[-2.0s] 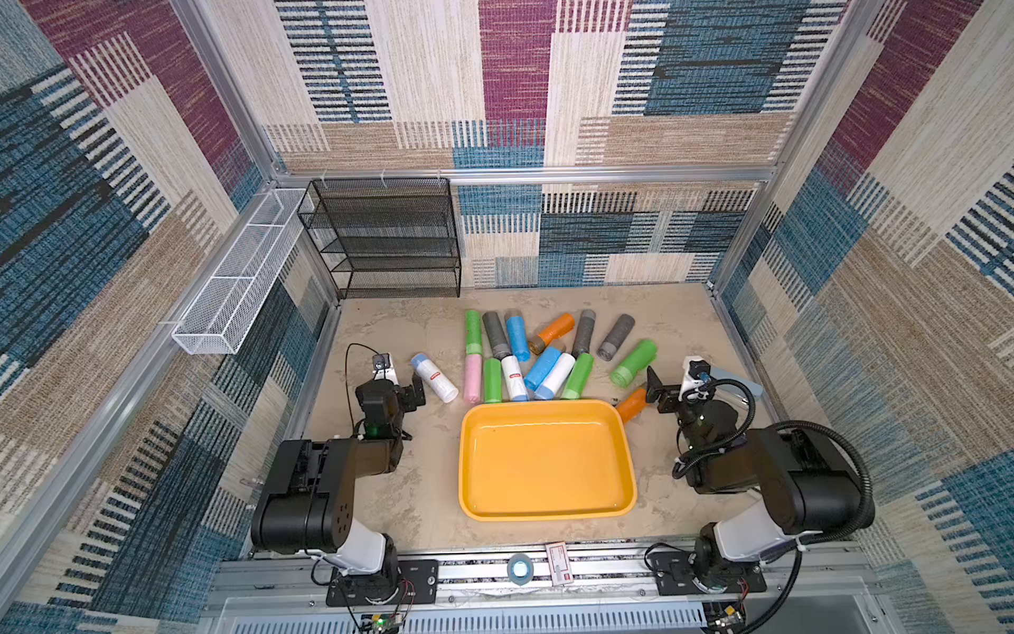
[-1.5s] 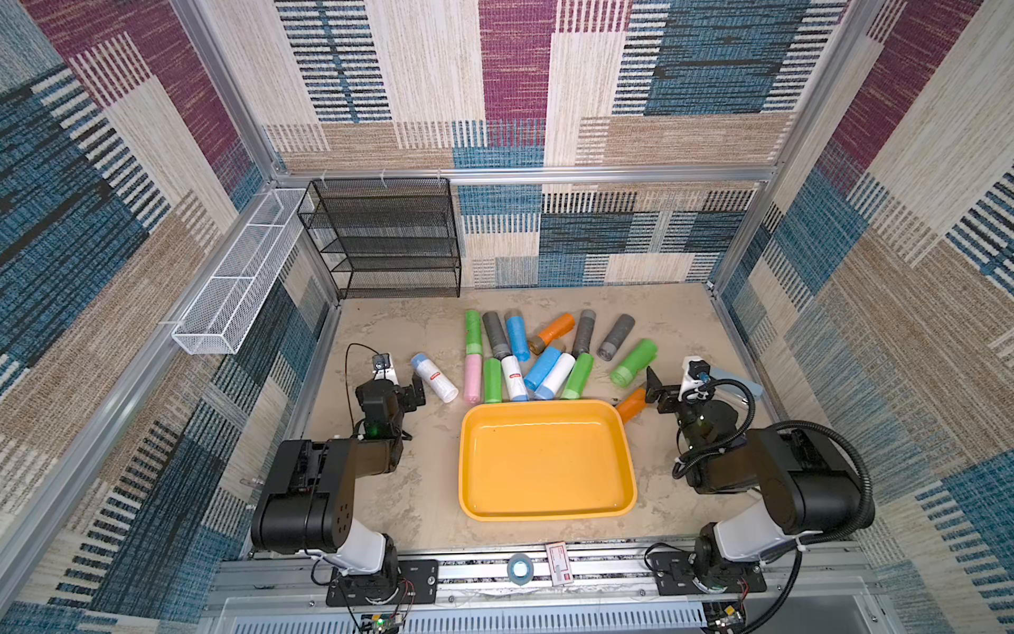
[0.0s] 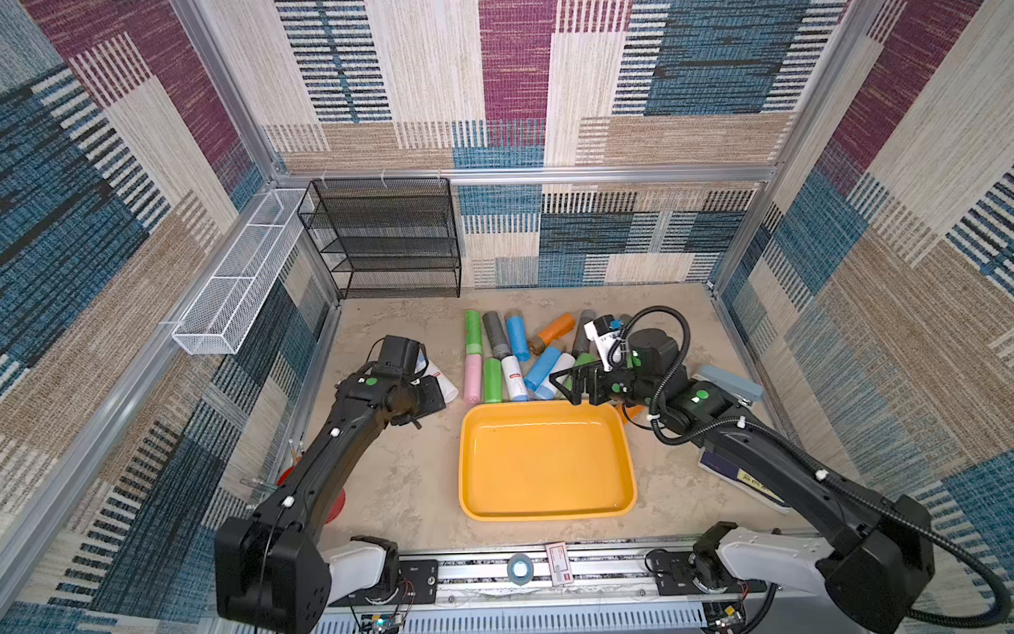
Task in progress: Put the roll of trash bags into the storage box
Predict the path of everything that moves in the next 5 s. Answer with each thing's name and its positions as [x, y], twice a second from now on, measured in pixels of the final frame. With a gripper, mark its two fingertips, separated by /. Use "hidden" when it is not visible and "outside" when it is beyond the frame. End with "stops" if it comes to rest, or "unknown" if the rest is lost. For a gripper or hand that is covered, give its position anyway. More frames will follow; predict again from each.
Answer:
white trash bag roll with blue end: [434, 377] [434, 377] [434, 377] [432, 381] [427, 387] [440, 405] [470, 437] [478, 448] [481, 453] stops
robot's left gripper: [419, 408]/[442, 399] [427, 388]/[447, 379] [430, 389]/[449, 378] [437, 391]/[446, 386] [423, 400]/[433, 395] [437, 418]/[448, 415] [473, 454]/[485, 452] [476, 463]/[488, 463] [476, 467]/[487, 468] stops
robot's right gripper: [552, 376]/[583, 368] [496, 420]/[523, 407] [496, 427]/[522, 414] [500, 430]/[526, 416] [508, 435]/[535, 421] [538, 433]/[564, 424] [550, 442]/[576, 434] [552, 449]/[578, 441] stops

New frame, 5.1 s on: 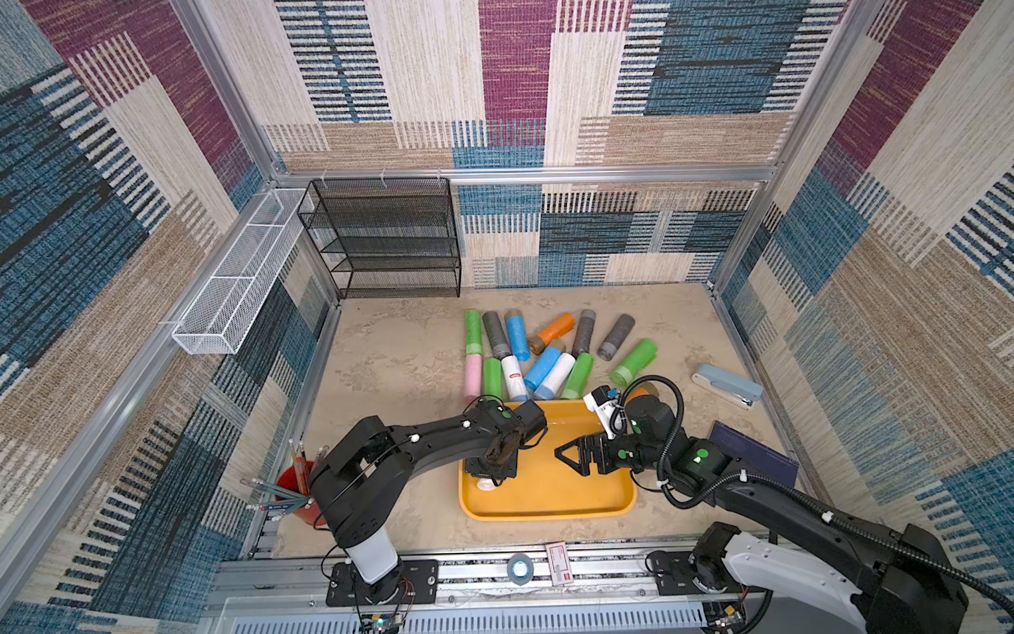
robot's left gripper: [482, 471]/[493, 472] [473, 474]/[483, 474] [471, 472]/[487, 473] [470, 469]/[491, 470] [472, 466]/[493, 466] [473, 458]/[495, 459] [472, 441]/[497, 442] [467, 429]/[506, 430] [455, 400]/[484, 398] [458, 380]/[482, 379] [464, 385]/[484, 383]
robot's right gripper: [556, 453]/[582, 445] [555, 453]/[582, 445] [555, 452]/[581, 445] [555, 452]/[582, 445] [556, 452]/[582, 444] [556, 452]/[582, 443] [557, 447]/[584, 438] [555, 437]/[582, 427] [544, 432]/[569, 425] [542, 425]/[567, 419] [543, 418]/[567, 414]

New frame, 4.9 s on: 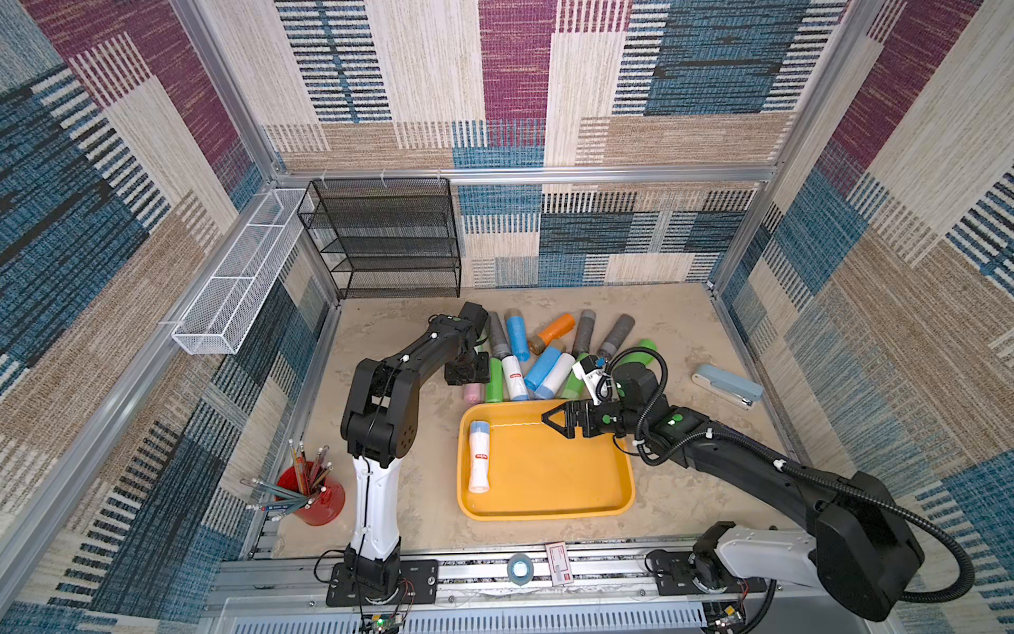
pink trash bag roll: [472, 379] [469, 376] [434, 390] [442, 411] [471, 429] [499, 447] [500, 450] stops
robot's left gripper: [464, 383]/[485, 382] [463, 381]/[475, 380] [424, 397]/[438, 396] [436, 420]/[450, 416] [475, 442]/[490, 440] [492, 453]/[506, 453] [496, 457]/[510, 458] [494, 459]/[508, 460] stops
robot's right gripper: [543, 417]/[568, 413] [544, 418]/[568, 413] [553, 425]/[577, 419] [561, 440]/[586, 434] [563, 442]/[587, 437] stops

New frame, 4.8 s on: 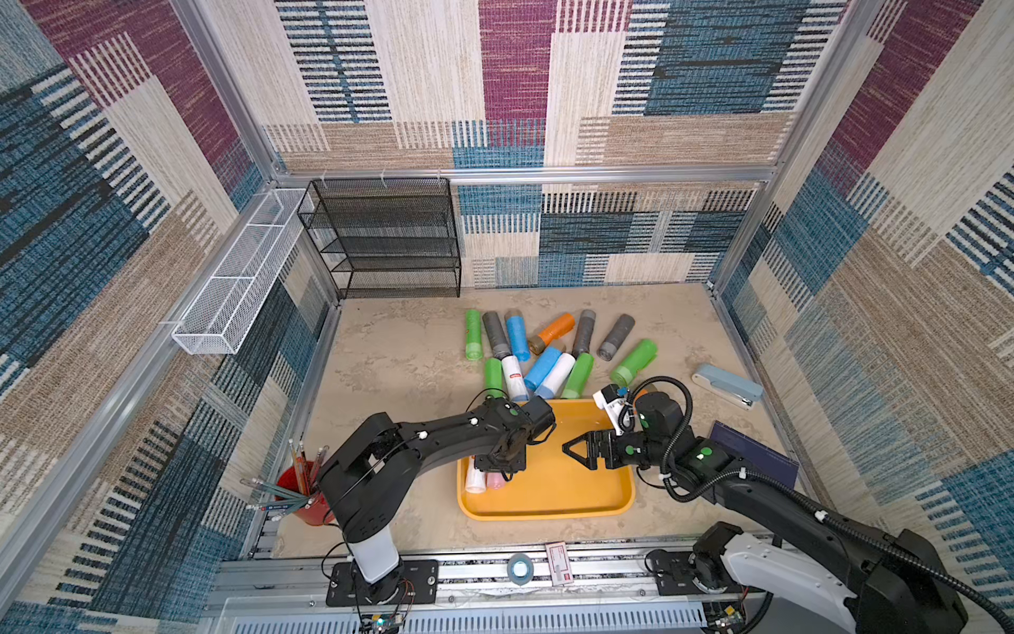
robot's left gripper: [489, 463]/[503, 464] [488, 464]/[504, 465] [488, 464]/[507, 465] [488, 463]/[508, 463] [487, 461]/[508, 462] [484, 455]/[508, 455] [478, 441]/[504, 442] [461, 401]/[486, 400] [463, 362]/[486, 362] [472, 334]/[493, 333] [471, 338]/[491, 337]
robot's right gripper: [564, 448]/[588, 443] [564, 447]/[588, 443] [564, 448]/[588, 444] [564, 448]/[588, 443] [564, 447]/[589, 443] [563, 446]/[587, 441] [558, 435]/[582, 430] [549, 423]/[573, 418] [549, 407]/[575, 402] stops

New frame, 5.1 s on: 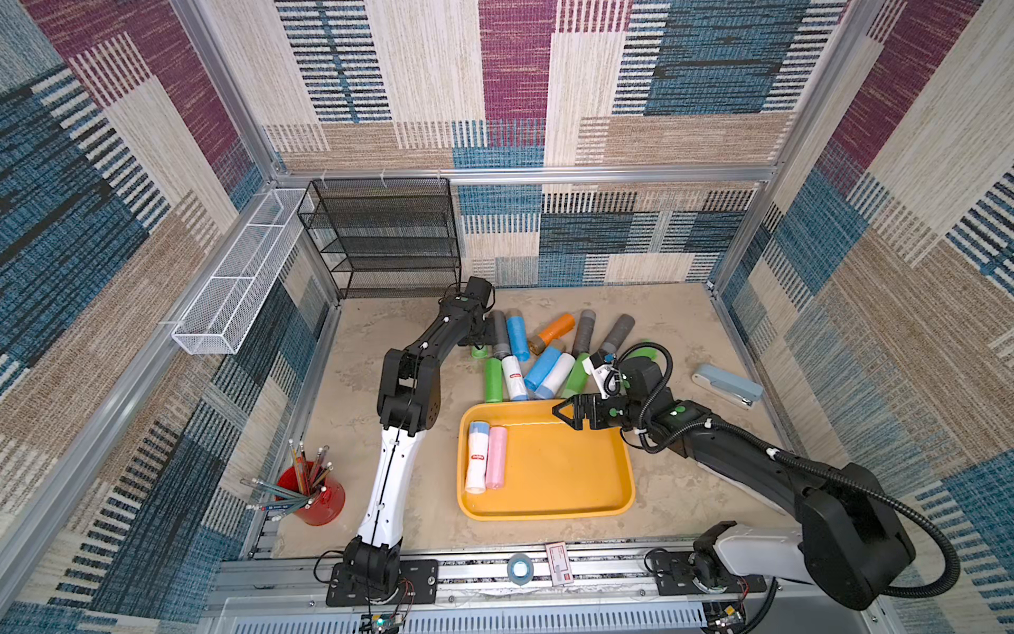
green trash bag roll: [480, 333] [469, 334] [461, 352] [485, 384] [500, 406] [515, 428] [518, 438] [517, 445] [517, 452] stops
robot's left gripper: [472, 340]/[489, 339] [461, 341]/[474, 340] [456, 361]/[469, 358] [482, 392]/[496, 389] [509, 418]/[524, 418] [516, 436]/[531, 437] [509, 448]/[524, 449] [513, 459]/[528, 460] stops
robot's right gripper: [554, 410]/[581, 407] [555, 408]/[581, 406] [568, 424]/[593, 420] [564, 420]/[587, 417] [569, 423]/[592, 419] [572, 430]/[594, 425] [574, 440]/[597, 437] stops

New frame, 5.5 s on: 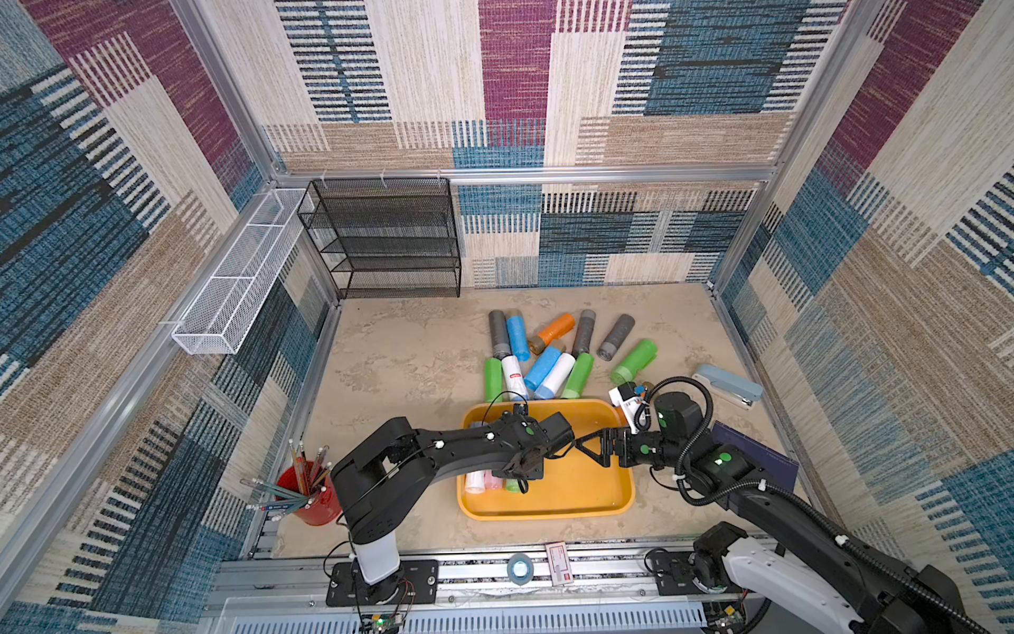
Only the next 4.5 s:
robot's left gripper: [507, 465]/[522, 466] [507, 464]/[523, 465] [504, 463]/[523, 464] [503, 461]/[523, 463] [501, 459]/[521, 460] [498, 455]/[519, 456] [487, 441]/[513, 443] [490, 405]/[515, 404] [501, 381]/[524, 380] [486, 383]/[507, 382]
robot's right gripper: [576, 443]/[600, 440] [576, 443]/[600, 440] [575, 442]/[599, 439] [575, 441]/[599, 438] [577, 441]/[600, 437] [578, 443]/[602, 440] [577, 440]/[599, 436] [573, 434]/[596, 431] [567, 427]/[592, 423] [566, 424]/[590, 421]

